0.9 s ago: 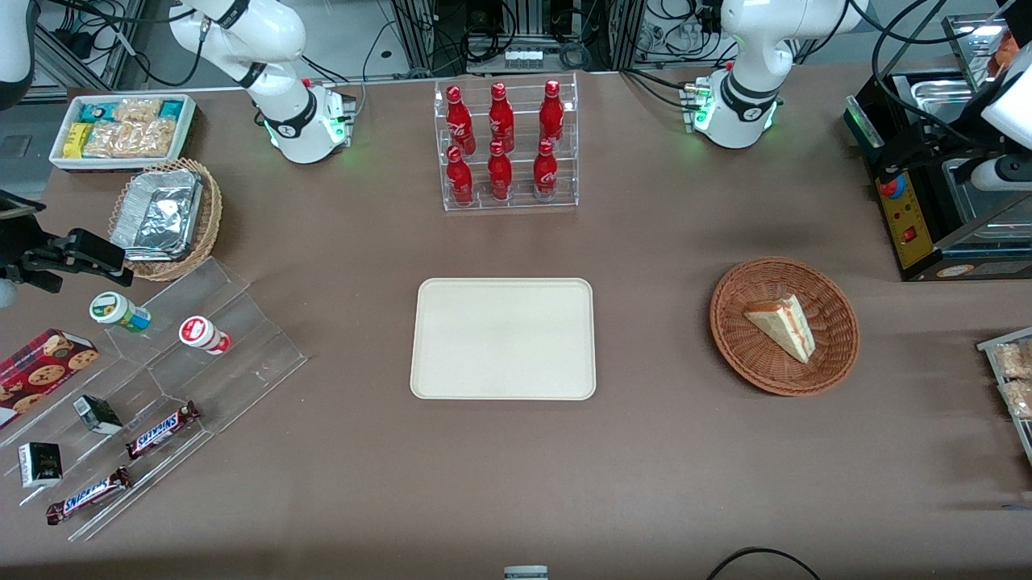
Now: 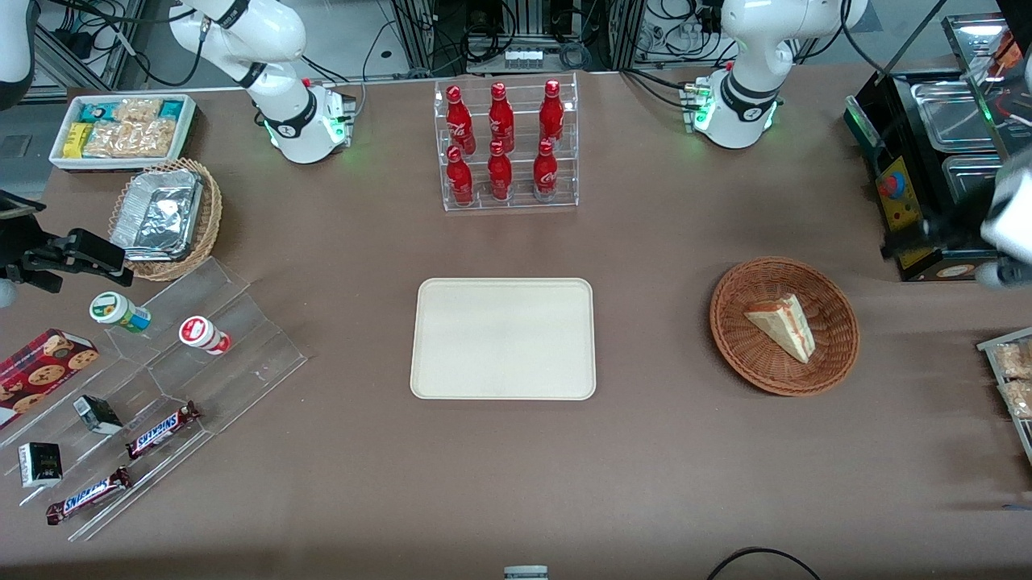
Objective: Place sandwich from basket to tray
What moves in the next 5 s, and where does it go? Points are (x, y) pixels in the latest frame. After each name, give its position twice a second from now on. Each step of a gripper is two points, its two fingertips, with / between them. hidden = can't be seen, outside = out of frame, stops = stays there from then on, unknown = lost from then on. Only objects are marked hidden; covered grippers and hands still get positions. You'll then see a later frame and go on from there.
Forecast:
triangular sandwich: (784, 325) (784, 325) (784, 325) (784, 325) (784, 325) (784, 325) (810, 312) (807, 256) (736, 259) (644, 287) (553, 315)
gripper: (885, 250)/(945, 241) (833, 325)/(870, 295) (795, 345)/(822, 313) (785, 339)/(811, 307) (776, 330)/(803, 300) (774, 324)/(791, 302) (797, 308)/(803, 300) (821, 234)/(829, 228) (712, 188)/(722, 185) (599, 228)/(609, 228) (549, 286)/(558, 286)

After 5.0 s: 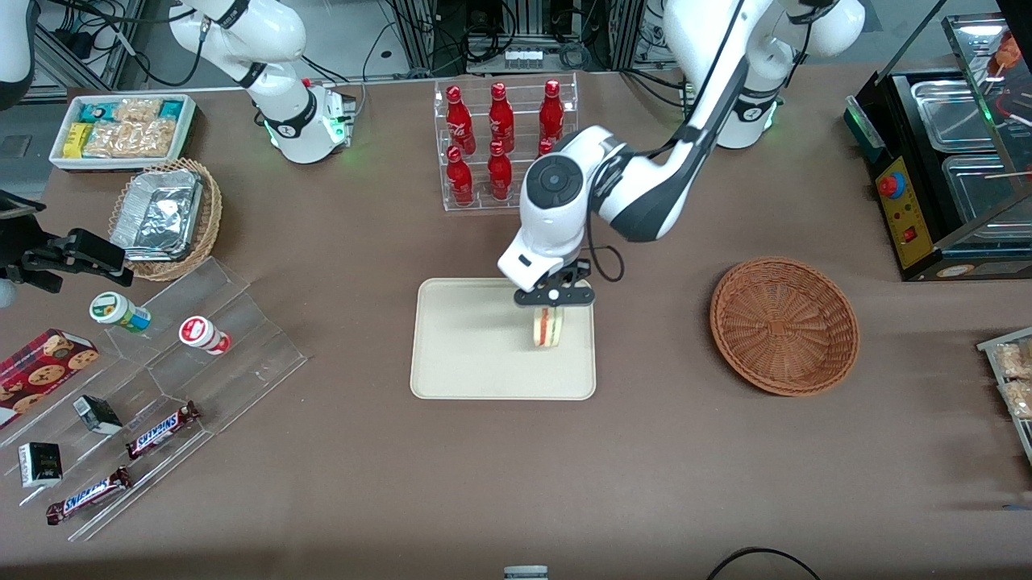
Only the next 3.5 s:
gripper: (547, 288)/(556, 288) (541, 305)/(550, 305) (544, 314)/(554, 314) (539, 318)/(564, 316) (521, 299)/(571, 296) (569, 207)/(631, 204) (719, 147)/(792, 151) (820, 166)/(894, 169)

